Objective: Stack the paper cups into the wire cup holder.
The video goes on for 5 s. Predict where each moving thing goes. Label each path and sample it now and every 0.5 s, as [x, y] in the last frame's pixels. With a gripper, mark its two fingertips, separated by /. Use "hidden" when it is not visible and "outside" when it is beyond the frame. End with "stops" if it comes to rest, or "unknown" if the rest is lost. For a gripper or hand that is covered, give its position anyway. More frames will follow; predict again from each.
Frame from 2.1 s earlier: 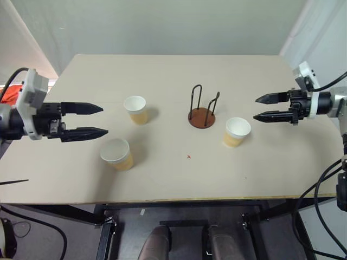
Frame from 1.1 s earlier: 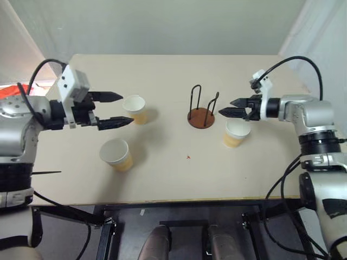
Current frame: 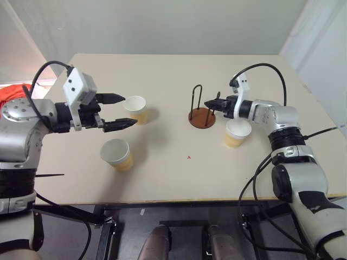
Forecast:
wire cup holder with wooden base: [203, 109] [203, 107] [194, 128] [192, 144] [191, 149] [190, 153] stops
yellow and white paper cup: [236, 132] [236, 132] [236, 133] [236, 132] [236, 132] [237, 133] [236, 128] [220, 112] [197, 130] [190, 150] [190, 150]
left gripper: [125, 99]/[138, 121] [126, 96]/[137, 119] [132, 116]/[135, 143] [136, 122]/[137, 150] [140, 115]/[142, 143] [143, 108]/[146, 136] [141, 112]/[145, 141] [140, 113]/[143, 142] [137, 121]/[140, 152] [129, 131]/[126, 162] [120, 148]/[112, 177]
right gripper: [213, 101]/[204, 103] [210, 99]/[205, 100] [203, 122]/[200, 124] [210, 134]/[208, 141] [225, 130]/[224, 144] [240, 126]/[240, 147] [234, 127]/[231, 141] [228, 112]/[220, 123] [203, 125]/[201, 139] [189, 120]/[199, 146] [172, 106]/[175, 135]

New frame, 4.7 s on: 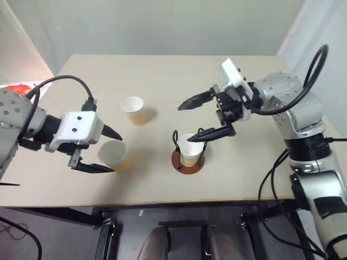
wire cup holder with wooden base: [189, 153] [189, 153] [191, 153] [193, 153] [195, 153] [195, 153] [195, 153] [201, 155] stops
yellow and white paper cup: [190, 150] [190, 150] [192, 150] [194, 151] [197, 151] [197, 151] [197, 151] [203, 153] stops
yellow and white paper cup: [115, 156] [115, 156] [125, 133] [153, 101] [190, 122] [194, 135] [198, 147] [204, 149] stops
yellow and white paper cup: [134, 110] [134, 110] [138, 110] [140, 109] [142, 109] [142, 109] [142, 109] [147, 109] [148, 109] [155, 103] [183, 106]
left gripper: [123, 140]/[115, 171] [119, 153]/[110, 181] [123, 133]/[125, 152] [144, 103]/[155, 117] [183, 121]/[187, 135] [187, 109]/[186, 124] [191, 97]/[185, 114] [157, 97]/[158, 110] [150, 107]/[151, 119] [153, 103]/[157, 112] [178, 107]/[181, 116]
right gripper: [178, 109]/[187, 140] [168, 103]/[167, 131] [205, 112]/[203, 138] [241, 120]/[237, 146] [246, 121]/[237, 147] [246, 121]/[237, 146] [246, 120]/[237, 145] [240, 120]/[232, 145] [243, 122]/[233, 147] [256, 122]/[246, 146] [270, 123]/[257, 145]

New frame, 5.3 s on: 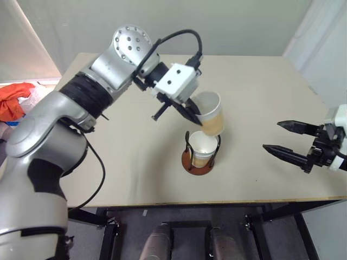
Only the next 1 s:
yellow and white paper cup: [209, 113] [205, 131] [204, 144]
left gripper: [200, 114]/[202, 126] [203, 123]/[193, 138] [208, 126]/[187, 146]

